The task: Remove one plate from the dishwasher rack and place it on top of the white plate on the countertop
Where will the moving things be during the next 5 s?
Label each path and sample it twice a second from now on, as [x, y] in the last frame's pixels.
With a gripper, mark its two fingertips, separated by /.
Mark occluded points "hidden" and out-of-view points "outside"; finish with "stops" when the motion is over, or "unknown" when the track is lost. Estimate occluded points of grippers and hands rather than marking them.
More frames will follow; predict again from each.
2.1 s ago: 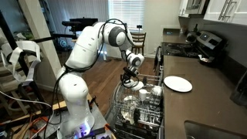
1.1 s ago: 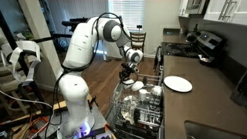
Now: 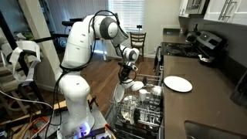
white plate: [119, 92] [120, 93] [120, 92] [122, 90] [126, 89] [129, 88] [132, 87] [135, 85] [135, 84] [137, 84] [139, 80]
gripper: [120, 84]/[120, 84] [121, 85]/[121, 85] [120, 85]/[120, 84] [122, 82]/[121, 82] [124, 81]/[124, 81] [127, 81]/[127, 81] [129, 80]/[129, 80] [130, 78]/[129, 78] [131, 77]/[130, 77] [131, 78]/[130, 79] [134, 75]/[133, 76]

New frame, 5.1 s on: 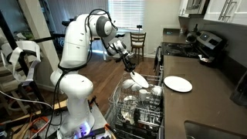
white plate: [139, 80] [141, 77] [143, 75] [143, 73] [144, 73] [145, 72] [147, 72] [149, 74] [152, 75] stops
gripper: [134, 75]/[134, 75] [136, 73]/[135, 73] [136, 72]/[136, 72] [137, 69]/[137, 70] [137, 70]/[137, 71] [138, 70]/[138, 70] [140, 69]/[140, 70] [142, 72]/[142, 73] [143, 73]/[143, 73] stops

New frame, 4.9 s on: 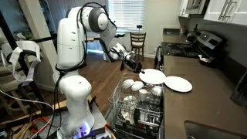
white plate: [152, 76] [156, 78] [162, 75] [165, 75] [167, 76] [170, 77] [171, 77] [171, 79] [171, 80] stops
gripper: [145, 73]/[144, 74] [147, 75]/[147, 76] [153, 73]/[152, 73] [156, 73]/[155, 73] [158, 74]/[157, 75] [160, 74]/[160, 75] [163, 74]/[162, 75] [162, 75]/[162, 76] [162, 77]/[161, 78] stops

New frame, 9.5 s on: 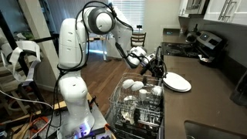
gripper: [166, 78]/[165, 78] [166, 77]/[166, 78] [166, 77]/[164, 79] [166, 77]/[163, 79] [168, 77]/[164, 80] [168, 75]/[162, 79] [163, 70]/[156, 76] [157, 66]/[150, 72] [151, 65]/[144, 69] [150, 66]/[142, 69] [146, 65]/[139, 67]

